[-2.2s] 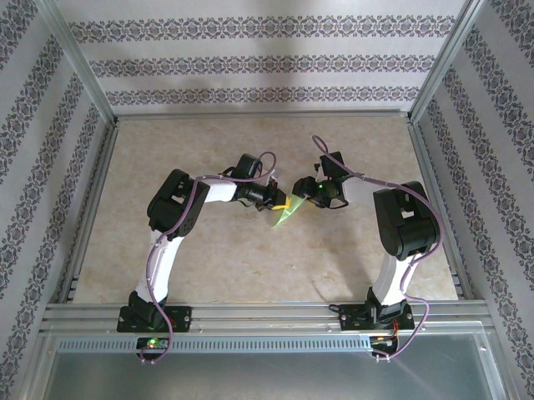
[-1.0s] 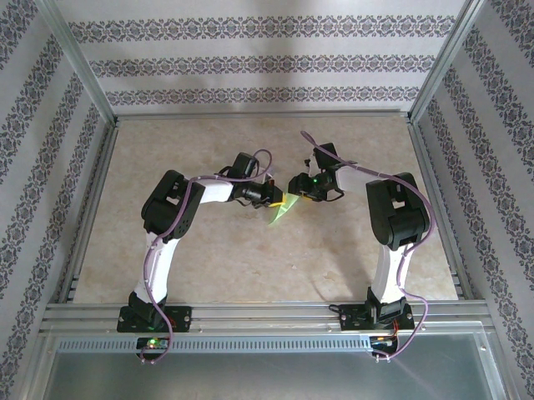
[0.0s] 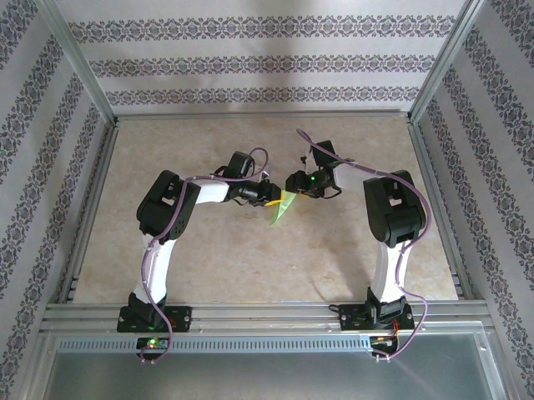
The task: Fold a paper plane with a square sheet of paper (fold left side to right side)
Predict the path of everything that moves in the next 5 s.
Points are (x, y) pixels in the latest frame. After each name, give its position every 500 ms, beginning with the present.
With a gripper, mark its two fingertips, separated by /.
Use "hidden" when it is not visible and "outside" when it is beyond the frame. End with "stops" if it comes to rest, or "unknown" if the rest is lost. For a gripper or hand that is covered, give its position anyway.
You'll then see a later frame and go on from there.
green folded paper: (285, 200) (279, 197) (276, 198) stops
robot's left gripper: (280, 200)/(283, 199) (269, 192)/(275, 190) (267, 198)/(272, 196) (270, 197)/(272, 196) (270, 196)/(270, 196) stops
robot's right gripper: (288, 190)/(299, 193) (278, 189)/(289, 190) (274, 191)/(285, 191) (275, 191)/(285, 191) (274, 192)/(285, 192) (274, 192)/(285, 192) (274, 192)/(285, 192) (274, 192)/(284, 192) (273, 192)/(283, 192) (275, 189)/(285, 190) (280, 182)/(281, 182)

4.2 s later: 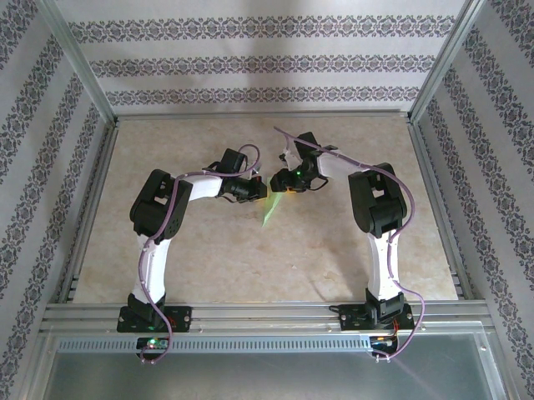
robot's left gripper: (267, 196)/(267, 196) (267, 196)/(267, 196) (267, 197)/(267, 197) (267, 197)/(267, 197) (267, 197)/(267, 197) (261, 195)/(267, 193) (270, 189)/(270, 189) (272, 206)/(272, 206) (271, 210)/(271, 210) stops
robot's right gripper: (273, 190)/(284, 191) (280, 184)/(287, 185) (278, 182)/(278, 182) (280, 187)/(280, 188) (282, 190)/(282, 190) stops

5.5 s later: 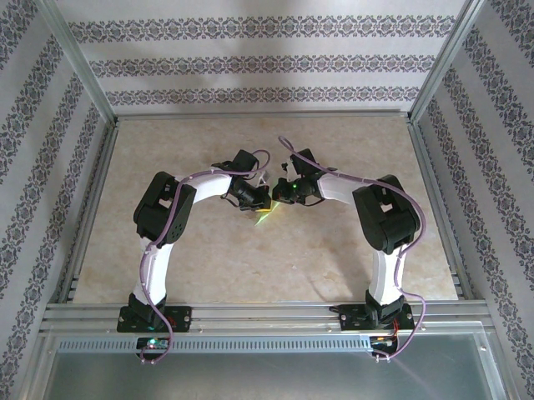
robot's right gripper: (273, 199)/(274, 199) (275, 201)/(275, 201) (281, 197)/(281, 198) (301, 185)/(302, 186) (312, 178)/(312, 178) (279, 190)/(279, 190) (276, 200)/(276, 200) stops

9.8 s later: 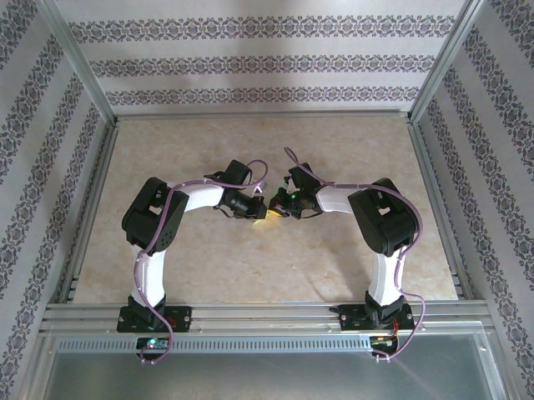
robot's right gripper: (270, 210)/(270, 210) (278, 204)/(279, 204) (282, 196)/(283, 196) (272, 205)/(272, 205) stops

